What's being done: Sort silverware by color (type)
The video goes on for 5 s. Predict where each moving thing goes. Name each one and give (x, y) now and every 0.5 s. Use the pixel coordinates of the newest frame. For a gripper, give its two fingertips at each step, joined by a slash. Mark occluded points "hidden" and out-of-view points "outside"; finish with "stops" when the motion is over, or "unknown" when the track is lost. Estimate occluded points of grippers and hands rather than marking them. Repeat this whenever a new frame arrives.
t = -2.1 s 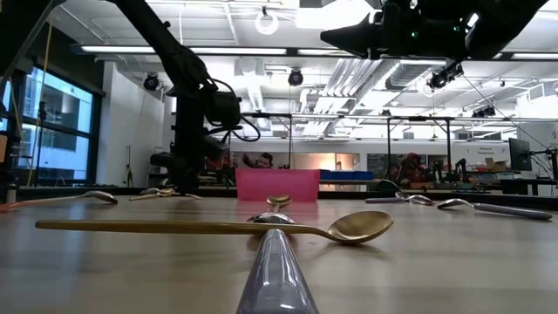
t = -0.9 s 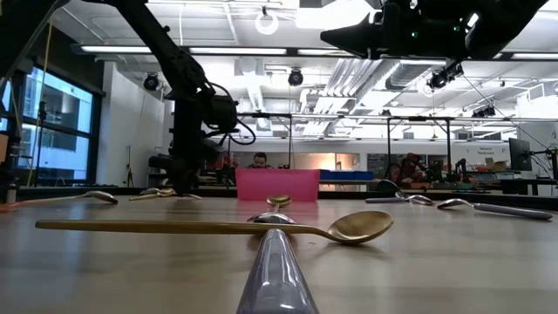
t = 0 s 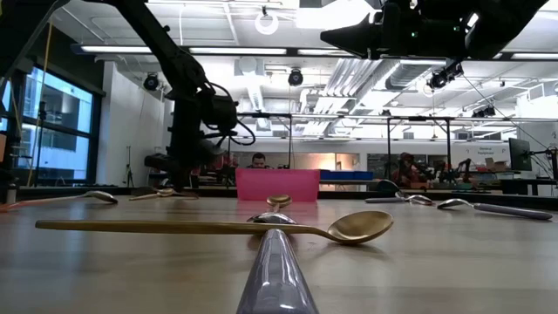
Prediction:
silver spoon with orange handle: (167, 192) (172, 187) (179, 185) (179, 192) (178, 197) (176, 197) (174, 197) (174, 197) (155, 183) (94, 128) hidden
robot's left gripper: (179, 190)/(179, 190) (190, 174)/(190, 174) (200, 177)/(200, 177) (194, 197)/(194, 197) (189, 193)/(184, 196) (187, 195)/(182, 197) (185, 189)/(179, 191) (172, 199)/(165, 201) (153, 196)/(152, 196) (62, 113)/(61, 113) outside

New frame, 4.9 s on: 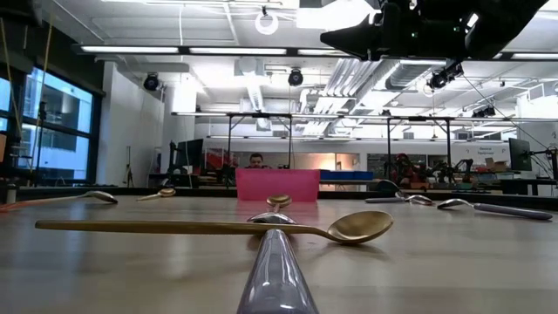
silver spoon with orange handle: hidden hidden hidden hidden hidden (221, 59) (239, 67) (251, 70) (253, 69) (275, 198) (279, 202)
robot's left gripper: outside outside outside outside (5, 75)/(4, 75) (191, 75)/(191, 75) (250, 82)/(250, 82) (256, 80)/(256, 80) (256, 80)/(256, 80) (256, 83)/(256, 80) (254, 87)/(254, 85)
robot's right gripper: (321, 36)/(321, 36) (320, 40)/(320, 40) (320, 34)/(320, 34) (320, 32)/(320, 32) (320, 35)/(320, 35) (317, 48)/(317, 48) (274, 34)/(280, 43) (241, 37)/(249, 48) (240, 46)/(240, 48) (286, 28)/(286, 28) (317, 70)/(318, 70)

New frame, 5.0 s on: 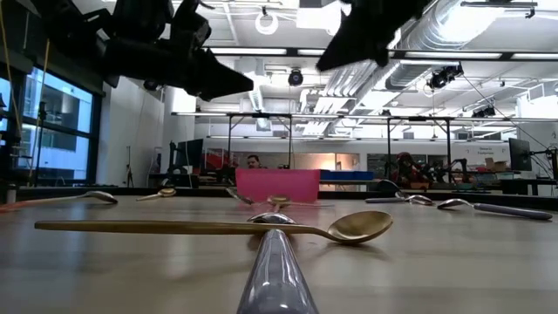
silver spoon with orange handle: (279, 202) (282, 203) (282, 203) (284, 203) (292, 199) (317, 184) (368, 198) (401, 210) (410, 214) (412, 214) (440, 205)
robot's left gripper: (254, 87)/(254, 85) (220, 110)/(220, 110) (218, 114)/(218, 114) stops
robot's right gripper: (317, 70)/(318, 70) (297, 164)/(302, 166) (289, 199)/(294, 199) (297, 211)/(300, 210) (302, 205)/(302, 205) (326, 178)/(326, 178) (395, 179)/(395, 179) (417, 217)/(418, 217) (377, 205)/(382, 206) (383, 222)/(385, 222) (398, 204)/(398, 204)

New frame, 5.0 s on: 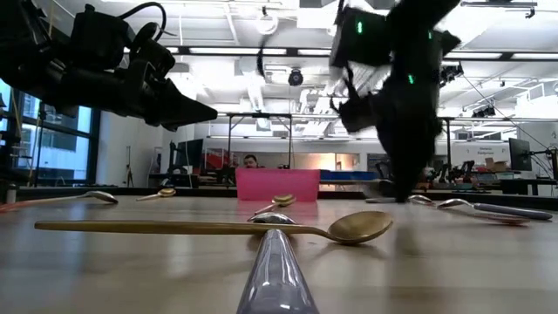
silver spoon with orange handle: (440, 205) (436, 157) (461, 181) (486, 205) (499, 218) (484, 210) (477, 162) (539, 51) hidden hidden hidden
robot's right gripper: (398, 204)/(398, 204) (421, 117)/(421, 117) (503, 76)/(503, 76) (483, 192)/(495, 192) (476, 227)/(487, 225) (479, 229)/(479, 229) (443, 173)/(443, 173) outside outside outside outside

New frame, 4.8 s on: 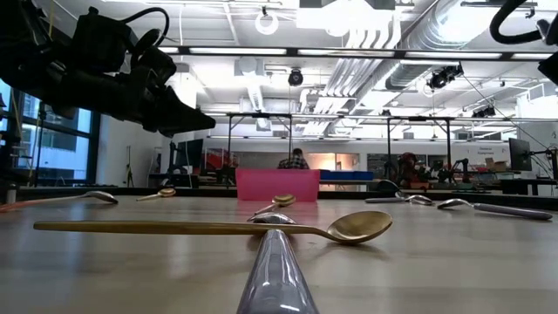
silver spoon with gray handle: (400, 200) (400, 200) (400, 200) (400, 200) (400, 200) (401, 200) (403, 200) (405, 200) (395, 191) (368, 195) (354, 201)
robot's right gripper: outside outside (346, 105)/(346, 105) (312, 110)/(312, 110) (374, 157)/(374, 157) (407, 177)/(405, 176) (412, 199)/(408, 197) (412, 202)/(409, 201) (406, 199)/(406, 199) (364, 155)/(364, 155) (370, 181)/(369, 181)

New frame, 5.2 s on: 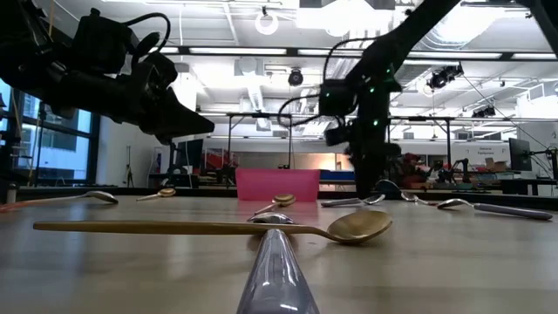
silver spoon with gray handle: (354, 201) (351, 201) (349, 201) (349, 201) (344, 201) (337, 201) (327, 196) (301, 171) (277, 148) (267, 141) (266, 140)
robot's left gripper: (214, 129)/(214, 128) (214, 129)/(214, 129) (214, 129)/(214, 129) (214, 129)/(214, 129) (214, 130)/(214, 129) (204, 157)/(205, 152) (204, 160)/(206, 149) (205, 159)/(210, 146) (228, 133)/(232, 112) (232, 122)/(232, 111) (234, 113)/(234, 105)
robot's right gripper: (363, 195)/(360, 194) (361, 207)/(357, 205) (357, 205)/(355, 204) (347, 205)/(345, 204) (348, 210)/(347, 210) (327, 203)/(327, 203) (323, 200)/(323, 200) (302, 163)/(302, 163) (275, 141)/(275, 141) (264, 134)/(264, 133) (262, 132)/(262, 132)

